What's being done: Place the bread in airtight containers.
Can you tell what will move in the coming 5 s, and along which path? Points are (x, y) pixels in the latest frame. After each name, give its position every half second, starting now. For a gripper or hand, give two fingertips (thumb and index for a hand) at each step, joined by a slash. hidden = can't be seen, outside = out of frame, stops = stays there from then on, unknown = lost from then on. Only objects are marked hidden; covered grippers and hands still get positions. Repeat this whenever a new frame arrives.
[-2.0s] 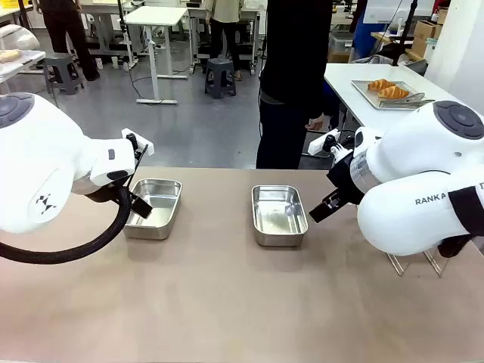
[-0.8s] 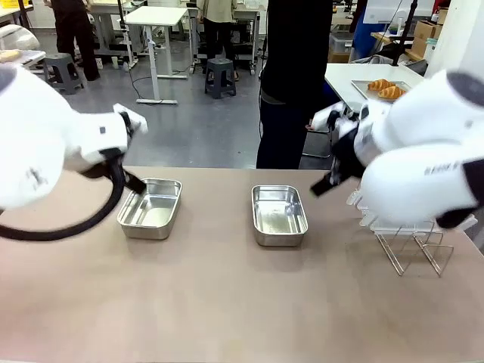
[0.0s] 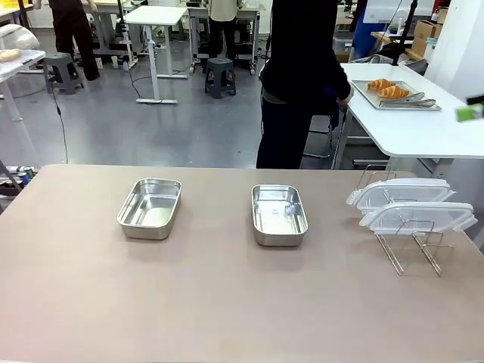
golden croissant: (393, 92) (393, 92) (393, 92) (393, 92) (393, 92) (393, 92) (388, 76) (363, 66) (321, 71) (260, 72) (219, 84)
golden croissant: (381, 85) (381, 85) (381, 85) (381, 85) hidden (381, 85) (376, 70) (366, 61) (339, 68) (287, 71) (253, 83)
metal baking tray: (394, 95) (394, 95) (394, 95) (394, 95) (394, 95) (394, 95) (391, 79) (367, 72) (325, 76) (265, 76) (222, 88)
metal tongs: (408, 101) (408, 101) (408, 101) (408, 101) (408, 101) (408, 101) (405, 85) (365, 76) (298, 75) (227, 72) (175, 82)
hand on the left: (349, 102)/(340, 106) (314, 130)/(300, 131) (332, 124)/(321, 129) (327, 126)/(312, 129) (402, 91)/(398, 97) (405, 104)/(400, 112) (396, 89)/(392, 98) (346, 77)/(344, 85) (278, 71)/(278, 81) (214, 64)/(211, 75) (175, 72)/(167, 82)
hand on the right: outside outside outside outside outside (354, 79)/(358, 83) outside (355, 53)/(362, 57) (345, 59)/(352, 67) (303, 61)/(309, 72) (275, 67)/(281, 83)
robot's left gripper: (9, 113)/(5, 96) outside outside stops
robot's right gripper: (460, 102)/(448, 112) (482, 148)/(482, 162) (476, 153)/(478, 167) (480, 153)/(481, 166) stops

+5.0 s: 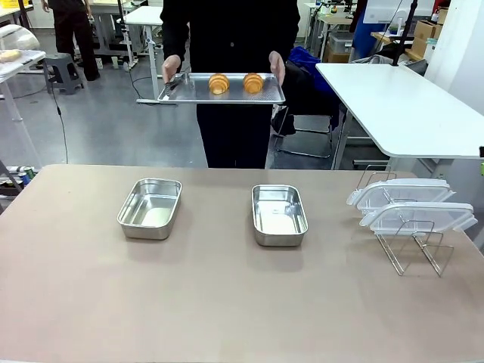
golden croissant: (219, 84) (202, 93) (190, 105) (198, 106) (211, 100) (223, 98) stops
golden croissant: (253, 83) (240, 93) (229, 106) (240, 105) (251, 99) (262, 96) stops
metal baking tray: (222, 88) (205, 99) (194, 111) (202, 111) (216, 105) (228, 103) (233, 102) (234, 101) (232, 101) stops
metal tongs: (175, 82) (154, 91) (138, 105) (143, 106) (158, 102) (178, 99) (182, 97) (183, 97) (180, 97) (176, 98) (176, 99)
hand on the left: (175, 72)/(167, 82) (156, 79)/(148, 89) (139, 91)/(131, 102) (144, 92)/(136, 103) (159, 87)/(149, 99) (180, 83)/(164, 97) (185, 83)/(167, 98) (187, 83)/(168, 98) (186, 86)/(166, 97) (183, 90)/(165, 97) (183, 90)/(164, 98)
hand on the right: (275, 67)/(281, 83) (264, 77)/(270, 95) (248, 88)/(261, 106) (259, 88)/(273, 105) (280, 93)/(286, 102) (289, 93)/(296, 101) stops
robot's left gripper: outside outside outside outside outside (68, 116)/(52, 104) (96, 136)/(68, 129) (104, 143)/(74, 141) (116, 153)/(86, 150) (147, 179)/(115, 177) (141, 198)/(108, 196)
robot's right gripper: (480, 154)/(482, 168) (480, 154)/(482, 168) (480, 154)/(482, 168) (480, 154)/(482, 168) (471, 152)/(472, 166) (374, 129)/(354, 142) (347, 173)/(317, 188) (346, 174)/(313, 185) (341, 185)/(306, 194) (316, 197)/(280, 202) (317, 205)/(282, 207)

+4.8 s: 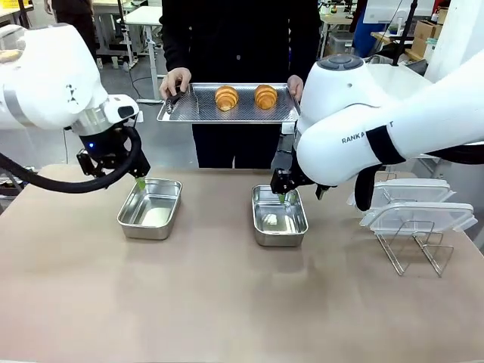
stainless steel container: (150, 209) (150, 209) (150, 209) (150, 209) (145, 209) (138, 192) (131, 175) (125, 162) stops
stainless steel container: (279, 216) (279, 216) (279, 216) (279, 216) (281, 216) (286, 202) (291, 188) (296, 177) stops
golden croissant: (226, 98) (225, 98) (225, 98) (228, 98) (225, 96) (223, 94) (222, 92) (221, 91) (218, 95) (202, 94) (170, 101)
golden croissant: (265, 97) (264, 98) (265, 98) (267, 98) (263, 96) (262, 94) (260, 92) (259, 90) (257, 95) (256, 100) (259, 101)
metal tongs: (176, 99) (175, 99) (176, 99) (183, 98) (178, 95) (178, 93) (178, 92) (178, 89) (185, 79) (193, 73) (169, 84)
hand on the left: (183, 91)/(165, 98) (182, 90)/(163, 98) (182, 89)/(163, 97) (185, 90)/(166, 98) (182, 88)/(164, 95) (186, 88)/(163, 93) (189, 88)/(161, 92) (191, 86)/(161, 89) (193, 75)/(172, 81) (196, 64)/(179, 75) (175, 68)/(155, 77)
hand on the right: (292, 93)/(298, 101) (291, 94)/(297, 102) (293, 95)/(299, 102) (294, 95)/(299, 102) (291, 94)/(296, 101) (290, 92)/(295, 99) (288, 90)/(294, 97) (287, 89)/(293, 96) (285, 93)/(290, 100) stops
robot's left gripper: (145, 188)/(111, 187) (139, 208)/(107, 207) (138, 214)/(114, 213) (132, 215)/(119, 215) (126, 216)/(124, 216) (126, 208)/(124, 208) (111, 175)/(109, 175) (102, 171)/(99, 171) stops
robot's right gripper: (316, 199)/(281, 202) (317, 216)/(283, 218) (314, 219)/(289, 219) (309, 219)/(294, 219) (301, 219)/(300, 219) (301, 214)/(300, 214) (311, 183)/(309, 183) (317, 179)/(315, 178) stops

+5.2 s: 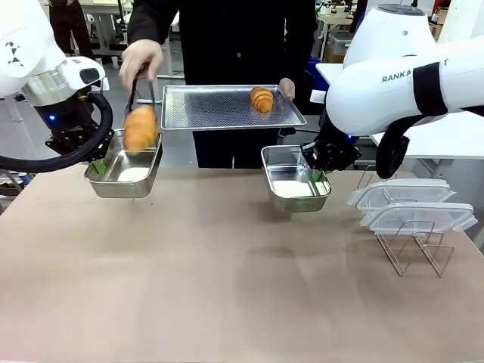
stainless steel container: (126, 163) (126, 163) (126, 163) (126, 165) (124, 198) (129, 218) (131, 225) stops
golden croissant: (140, 129) (131, 166) (131, 166) (131, 167) (130, 201) (134, 220) (136, 228) stops
golden croissant: (262, 99) (267, 99) (265, 98) (256, 94) (232, 95) (237, 96) (249, 98) (249, 99) (247, 95) (264, 115) (285, 162)
metal baking tray: (229, 107) (236, 109) (234, 107) (222, 102) (199, 101) (205, 102) (215, 105) (214, 107) (212, 107) (222, 102) (232, 100)
metal tongs: (141, 107) (132, 132) (178, 86) (175, 98) (154, 97) (169, 90) (205, 77) (228, 77) (237, 79) (252, 94) (267, 118)
hand on the left: (152, 79)/(128, 89) (145, 110)/(119, 119) (184, 79)/(160, 93) (185, 93)/(152, 98) (164, 91)/(132, 98) (175, 83)/(149, 91) (206, 68)/(194, 81) (224, 66)/(215, 78) (230, 65)/(219, 76) (242, 72)/(232, 86) (259, 90)/(246, 106)
hand on the right: (287, 95)/(292, 101) (291, 93)/(296, 98) (291, 93)/(296, 98) (284, 90)/(288, 96) (259, 91)/(264, 98) (264, 93)/(269, 100) (277, 94)/(282, 101) (277, 95)/(282, 103) (275, 95)/(280, 103) (283, 94)/(288, 100) (290, 92)/(295, 98)
robot's left gripper: (102, 173)/(100, 173) (102, 173)/(100, 173) (102, 173)/(100, 173) (102, 174)/(100, 174) (103, 208)/(101, 209) (107, 230)/(105, 231) (117, 238)/(101, 239) (120, 226)/(98, 226) (91, 157)/(64, 154) (11, 118)/(19, 108) (3, 139)/(16, 125)

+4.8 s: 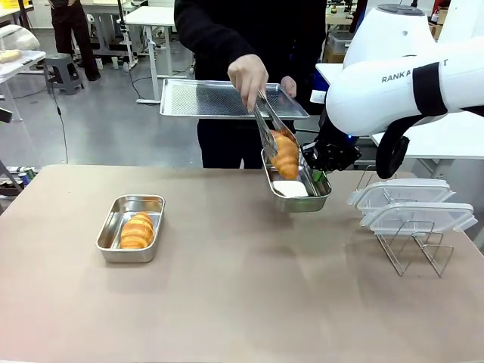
stainless steel container: (295, 179) (295, 179) (295, 179) (295, 185) (293, 202) (292, 215) stops
golden croissant: (284, 155) (285, 173) (285, 181) (284, 186) (284, 204) (283, 217) stops
metal baking tray: (230, 99) (236, 102) (230, 103) (206, 103) (192, 102) (216, 96) (252, 89) (290, 77) (322, 65) (358, 64) (387, 78)
metal tongs: (270, 123) (261, 111) (209, 101) (160, 99) (144, 99) (169, 93) (206, 87) (270, 81) (330, 70) (373, 68) (401, 86)
hand on the left: (262, 92)/(250, 110) (253, 86)/(239, 100) (211, 87)/(184, 93) (169, 91)/(137, 94) (154, 92)/(125, 98) (167, 88)/(147, 97) (186, 84)/(183, 96) (251, 82)/(253, 93) (312, 74)/(317, 83) (360, 71)/(363, 80) (394, 90)/(393, 98)
hand on the right: (289, 92)/(293, 98) (293, 93)/(297, 99) (290, 93)/(295, 100) (268, 94)/(273, 101) (253, 90)/(257, 98) (268, 81)/(273, 87) (288, 73)/(295, 77) (307, 59)/(317, 59) (312, 47)/(322, 46) (327, 47)/(335, 49) outside
robot's right gripper: (317, 181)/(315, 181) (317, 181)/(315, 181) (317, 181)/(315, 181) (317, 182)/(315, 182) (313, 205)/(312, 204) (315, 220)/(309, 219) (320, 214)/(303, 213) (326, 135)/(295, 130) (338, 89)/(315, 86) (404, 103)/(407, 110) (406, 119)/(414, 126)

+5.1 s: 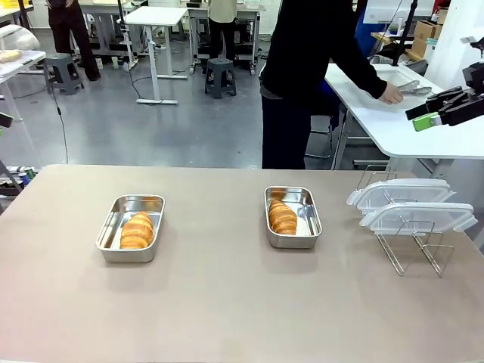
metal baking tray: (392, 81) (393, 88) (395, 95) stops
metal tongs: (406, 90) (408, 95) (410, 101) stops
translucent plastic lid: (418, 218) (418, 218) (418, 218) (418, 218) (418, 218) (418, 218) (418, 218) (418, 218) (420, 208) (425, 185) (430, 162)
hand on the left: (401, 94)/(398, 102) (402, 97)/(399, 104) (403, 100)/(400, 106) (327, 126)/(315, 133) (319, 121)/(306, 125) (326, 120)/(314, 123) (332, 126)/(320, 130) (316, 133)/(305, 139) (282, 135)/(274, 141) (231, 129)/(226, 135) (179, 123)/(178, 129)
hand on the right: outside outside outside outside outside outside outside outside (314, 111)/(317, 117) (300, 115)/(301, 121) (286, 119)/(285, 126)
robot's right gripper: (406, 118)/(413, 126) (405, 116)/(411, 125) (405, 117)/(412, 125) (427, 163)/(462, 187) (429, 183)/(460, 217) (422, 185)/(443, 221) (417, 191)/(438, 226) (418, 200)/(432, 225) (422, 208)/(426, 216) (426, 206)/(429, 212) (446, 153)/(449, 159)

